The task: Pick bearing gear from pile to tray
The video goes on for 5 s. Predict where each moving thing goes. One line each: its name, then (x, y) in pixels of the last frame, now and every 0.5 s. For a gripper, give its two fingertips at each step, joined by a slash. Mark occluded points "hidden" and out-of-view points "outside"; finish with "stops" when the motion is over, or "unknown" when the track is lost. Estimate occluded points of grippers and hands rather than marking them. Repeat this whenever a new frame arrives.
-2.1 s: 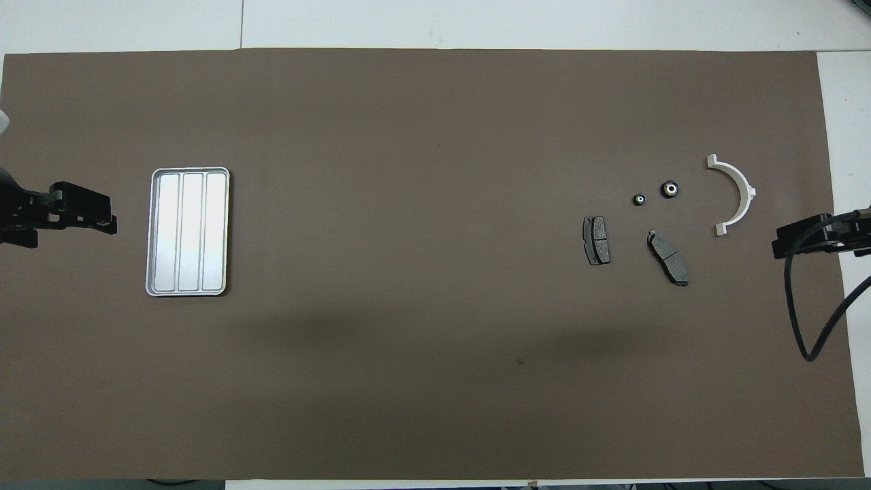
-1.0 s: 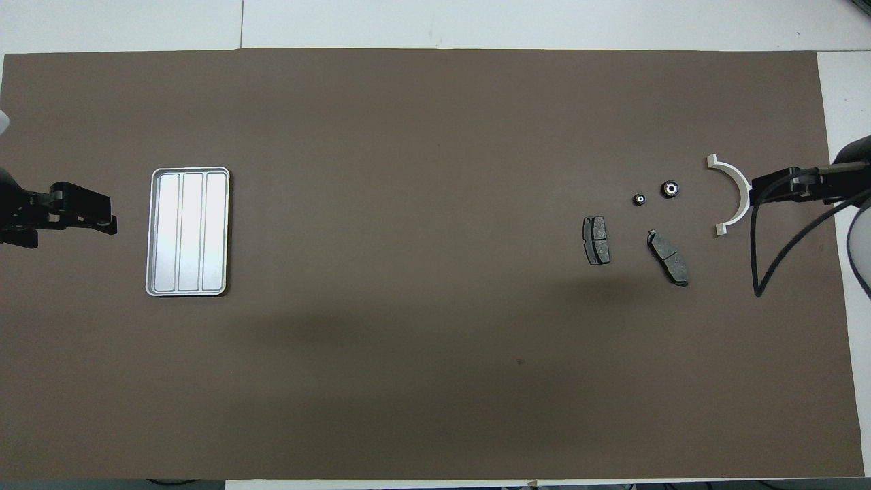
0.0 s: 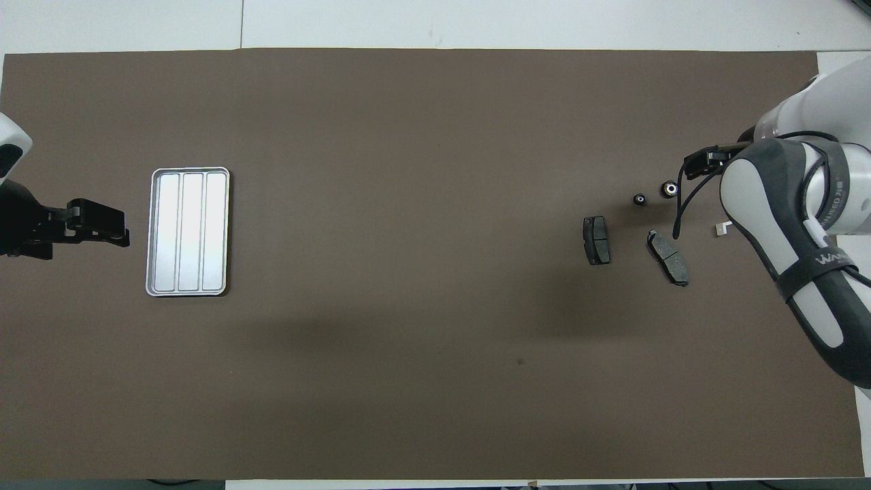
robot's left gripper: (120, 238)/(47, 250) (127, 235)/(55, 248) (134, 233)/(64, 247) (159, 241)/(91, 259) (161, 250)/(94, 269) (167, 238)/(101, 258) (172, 234)/(108, 253) (175, 236)/(111, 255) (184, 234)/(123, 254) (200, 232)/(140, 253) (235, 227)/(178, 249)
robot's right gripper: (746, 171)/(692, 172) (723, 173)/(673, 176) (711, 176)/(663, 179) (702, 178)/(655, 182) (697, 183)/(654, 187) (685, 186)/(668, 188) (692, 152)/(672, 155) (574, 168)/(553, 165) (481, 214)/(462, 209) (457, 234)/(440, 229) (449, 239)/(432, 234)

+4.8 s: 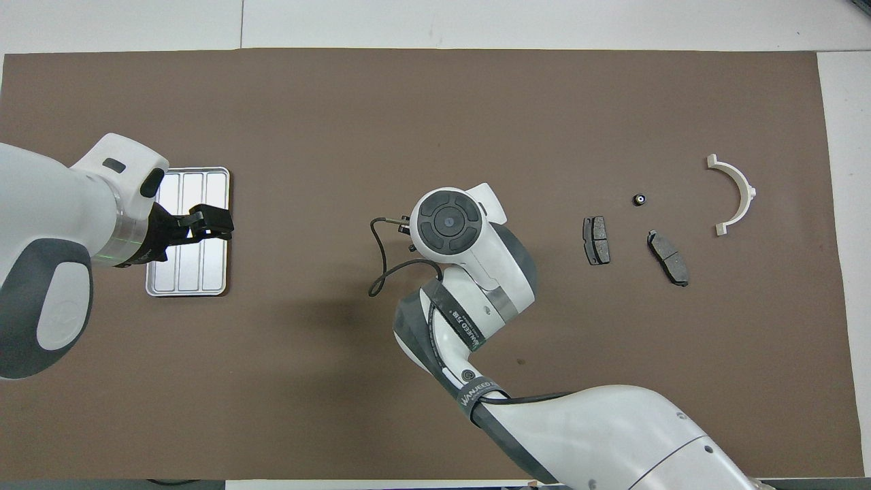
robot's left gripper: (223, 231)/(164, 251) (241, 226)/(184, 248) (258, 225)/(202, 248) (264, 221)/(209, 245) (338, 203)/(286, 225) (434, 188)/(391, 213) (455, 200)/(414, 223) (456, 208)/(415, 230) (453, 209)/(413, 234) (452, 217)/(413, 242) (453, 223)/(418, 247)
robot's right gripper: (449, 239)/(432, 234) (449, 240)/(432, 235) (457, 239)/(429, 231) (514, 190)/(466, 180) (660, 143)/(606, 148) (697, 159)/(645, 169) (681, 168)/(632, 180) (671, 177)/(623, 189) (673, 184)/(628, 197) (675, 185)/(630, 198) (664, 186)/(621, 198)

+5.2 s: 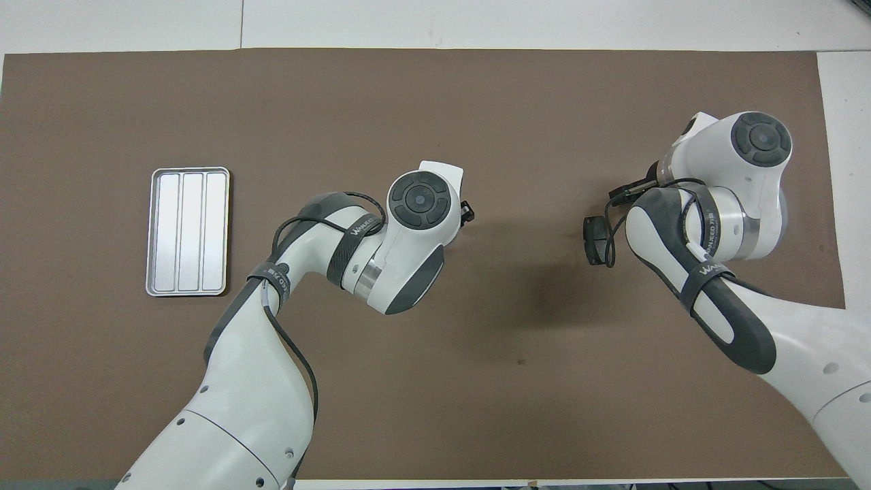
robot's left gripper: (454, 223)/(418, 246) (453, 224)/(417, 247) (449, 227)/(421, 245) (449, 227)/(421, 245) (449, 227)/(421, 245) (454, 233)/(429, 249) (450, 230)/(425, 246) (449, 230)/(425, 246) (444, 234)/(430, 243) (404, 216)/(389, 225) (274, 204)/(256, 210)
robot's right gripper: (660, 187)/(619, 198) (649, 189)/(617, 198) (643, 193)/(632, 196) (656, 181)/(644, 184) (652, 160)/(640, 163) (650, 160)/(638, 162) (650, 160)/(637, 162) (648, 160)/(636, 162) (648, 161)/(636, 163) (635, 162)/(622, 164) (539, 184)/(526, 183)

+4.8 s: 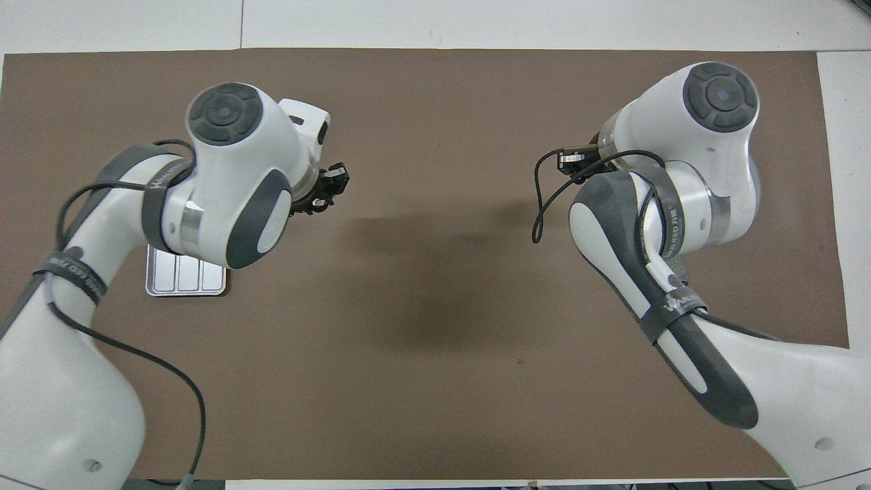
larger black bearing gear: (320, 206) (227, 227) (189, 249) (197, 255) (199, 256) (199, 256) hidden hidden hidden (199, 256) (199, 256)
robot's left gripper: (330, 198)/(313, 206) (231, 223)/(212, 226) (193, 245)/(176, 247) (203, 251)/(186, 253) (205, 254)/(188, 256) (208, 252)/(183, 255) (209, 217)/(179, 222) (294, 202)/(263, 214) (404, 191)/(362, 218) (442, 202)/(403, 229) (449, 211)/(414, 235)
robot's right gripper: (590, 171)/(577, 171) (472, 216)/(460, 214) (439, 236)/(428, 234) (439, 232)/(428, 230) (442, 228)/(431, 226) (444, 226)/(433, 224) (462, 221)/(424, 213) (574, 141)/(529, 139) (679, 132)/(629, 139) (817, 175)/(746, 184) (856, 219)/(777, 231)

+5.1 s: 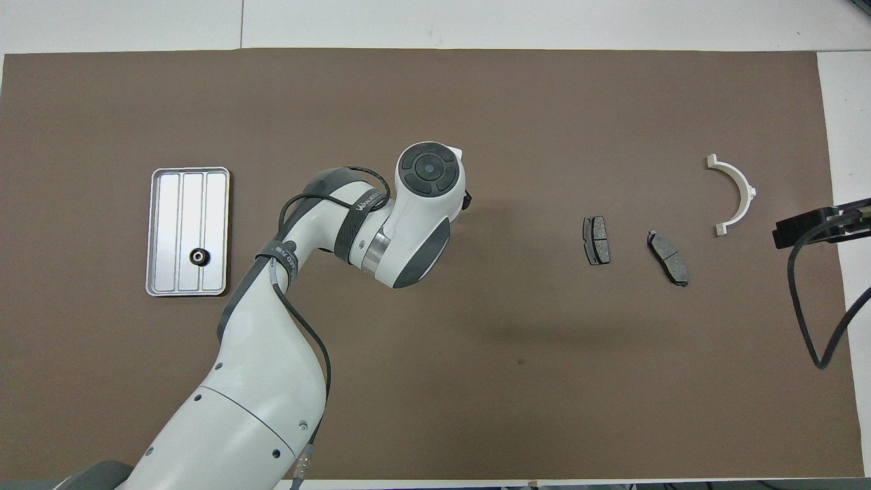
smaller black bearing gear: hidden hidden hidden (352, 212) (271, 211) (220, 204) (210, 201) (200, 200) (204, 204) stops
robot's left gripper: (448, 214)/(417, 236) (446, 218)/(420, 236) (440, 223)/(431, 230) (387, 210)/(376, 216) (265, 211)/(252, 215) (226, 200)/(214, 203) (214, 195)/(202, 198) (205, 194)/(193, 197) (209, 200)/(198, 203) (215, 200)/(193, 206) (207, 185)/(168, 196)

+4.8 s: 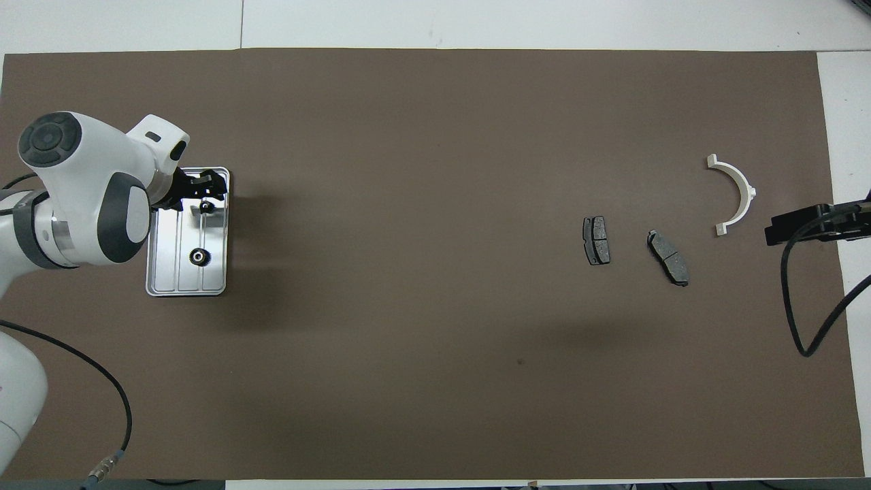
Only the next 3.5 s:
robot's left gripper: (218, 193)/(180, 204) (196, 181)/(150, 194) (160, 208)/(100, 224) (139, 235)/(74, 253) (148, 226)/(83, 243) (147, 224)/(81, 239) (130, 225)/(60, 241) (121, 225)/(50, 238)

